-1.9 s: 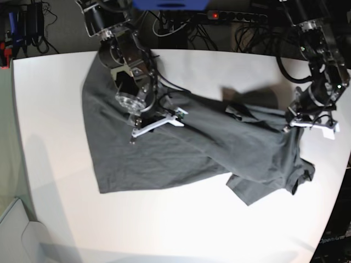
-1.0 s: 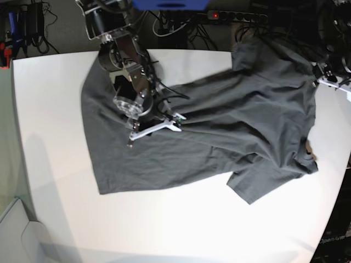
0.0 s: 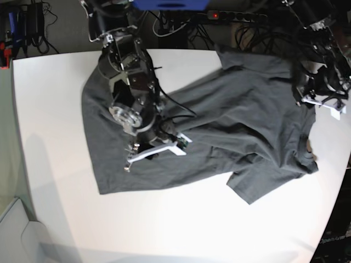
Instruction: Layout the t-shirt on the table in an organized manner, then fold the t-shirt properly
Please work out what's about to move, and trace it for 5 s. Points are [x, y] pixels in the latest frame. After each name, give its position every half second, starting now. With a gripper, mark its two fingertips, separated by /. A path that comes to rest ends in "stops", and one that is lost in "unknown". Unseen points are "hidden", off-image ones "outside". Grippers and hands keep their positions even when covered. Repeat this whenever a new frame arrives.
dark grey t-shirt: [194, 125] [199, 124] [220, 115] [216, 117] [198, 120] [188, 122] [178, 123] [182, 124] [189, 125] [200, 124] [215, 125]
robot's left gripper: [310, 91]/[299, 100] [319, 89]/[317, 91] [342, 90]/[339, 92] [328, 99]/[325, 101] [324, 98]/[321, 100] [298, 93]/[296, 95] [270, 88]/[270, 89] [291, 123]/[291, 123] [276, 163]/[276, 163] [273, 178]/[273, 178] [272, 157]/[272, 158]
robot's right gripper: [160, 143]/[155, 153] [167, 154]/[163, 164] [170, 137]/[166, 146] [163, 138]/[159, 147] [127, 158]/[120, 164] [108, 176]/[100, 183] [110, 171]/[103, 177] [111, 160]/[104, 166] [113, 135]/[106, 141] [170, 106]/[167, 115] [175, 127]/[171, 137]

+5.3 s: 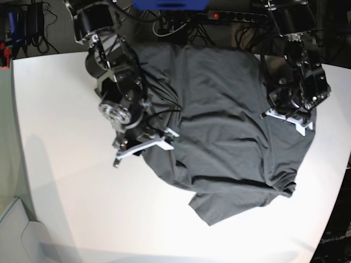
dark grey t-shirt: [222, 126] [224, 127] [227, 134] [229, 137] [229, 136] [229, 136] [229, 136] [229, 135] [227, 134] [225, 134] [225, 133]
robot's left gripper: [272, 106]/[272, 106] [278, 134]/[278, 134] [279, 163]/[279, 163] [259, 176]/[259, 176] [265, 149]/[265, 149] [256, 107]/[256, 107] [251, 103]/[251, 103] [270, 122]/[270, 122] [293, 148]/[293, 148] [283, 201]/[283, 201] [287, 159]/[287, 159]
robot's right gripper: [147, 140]/[142, 149] [139, 111]/[134, 120] [196, 85]/[194, 95] [224, 79]/[223, 89] [207, 122]/[203, 132] [199, 166]/[199, 167] [207, 166]/[206, 166] [189, 154]/[189, 154] [143, 146]/[143, 146] [186, 113]/[185, 114] [159, 164]/[159, 165]

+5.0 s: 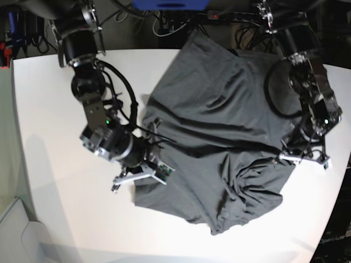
dark grey t-shirt: [225, 133] [225, 133] [237, 140] [221, 130] [226, 124] [226, 125] [218, 132] [186, 134] [166, 132] [169, 126] [176, 123]
robot's left gripper: [287, 159]/[287, 159] [275, 114]/[275, 114] [307, 123]/[307, 123] [307, 163]/[307, 163] [289, 144]/[289, 144] [286, 101]/[285, 101] [298, 121]/[298, 121] [269, 173]/[269, 173] [285, 166]/[285, 166] [258, 152]/[258, 152] [270, 138]/[270, 138]
robot's right gripper: [159, 164]/[159, 165] [188, 165]/[188, 166] [163, 152]/[162, 153] [159, 103]/[158, 104] [154, 149]/[153, 150] [179, 164]/[178, 164] [135, 163]/[135, 163] [88, 144]/[87, 145] [86, 108]/[85, 109] [81, 139]/[80, 140] [85, 128]/[85, 129]

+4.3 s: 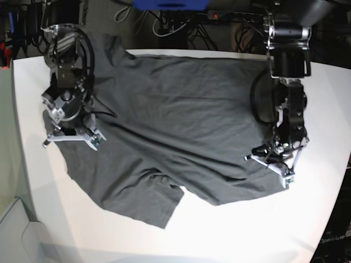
dark grey t-shirt: [166, 127] [173, 124] [181, 121] [184, 121] [186, 121] [186, 121] [186, 124] [182, 127] [180, 128] [182, 128] [184, 129]
robot's left gripper: [272, 158]/[272, 158] [255, 148]/[255, 148] [285, 114]/[285, 114] [300, 110]/[300, 110] [306, 126]/[305, 126] [306, 139]/[306, 139] [304, 147]/[304, 148] [288, 169]/[288, 169] [296, 160]/[296, 160] [304, 173]/[304, 173] [296, 127]/[296, 127]
robot's right gripper: [79, 128]/[79, 128] [87, 136]/[86, 136] [96, 97]/[96, 98] [114, 86]/[113, 87] [87, 130]/[87, 131] [103, 140]/[102, 141] [113, 151]/[112, 151] [99, 168]/[99, 168] [89, 172]/[88, 172] [105, 142]/[104, 143] [104, 130]/[103, 130]

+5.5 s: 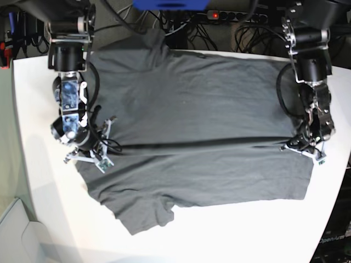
dark grey t-shirt: [186, 130] [189, 135] [189, 135] [189, 135] [182, 138] [174, 143] [172, 144] [172, 144] [174, 144] [176, 145] [178, 146]
robot's left gripper: [298, 134]/[298, 134] [294, 143]/[294, 143] [289, 176]/[289, 176] [294, 169]/[293, 169] [293, 170]/[293, 170] [291, 180]/[291, 180] [290, 172]/[290, 172] [293, 202]/[293, 202] [276, 158]/[276, 158] [290, 162]/[289, 162] [285, 160]/[285, 160]
robot's right gripper: [105, 143]/[105, 144] [90, 156]/[89, 157] [107, 180]/[106, 180] [113, 170]/[112, 170] [86, 178]/[86, 178] [85, 194]/[84, 194] [90, 185]/[90, 186] [94, 164]/[93, 165] [87, 163]/[86, 164] [84, 149]/[84, 149] [88, 143]/[87, 144]

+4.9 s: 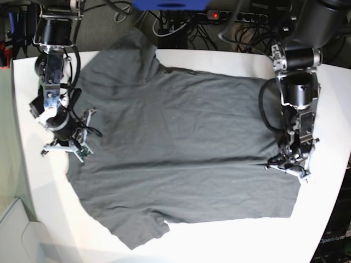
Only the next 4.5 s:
robot's left gripper: [287, 161]/[287, 161] [281, 162]/[281, 162] [301, 140]/[276, 149] [329, 107]/[305, 115] [322, 91]/[301, 98] [313, 96]/[306, 99] [309, 95]/[307, 95] [307, 95]/[306, 96] stops
robot's right gripper: [86, 147]/[85, 148] [90, 133]/[90, 134] [69, 148]/[60, 153] [64, 126]/[45, 133] [54, 113]/[34, 119] [49, 99]/[30, 105] [76, 79]/[57, 87] [86, 73]/[66, 82] [102, 73]/[82, 84] [109, 66]/[90, 76]

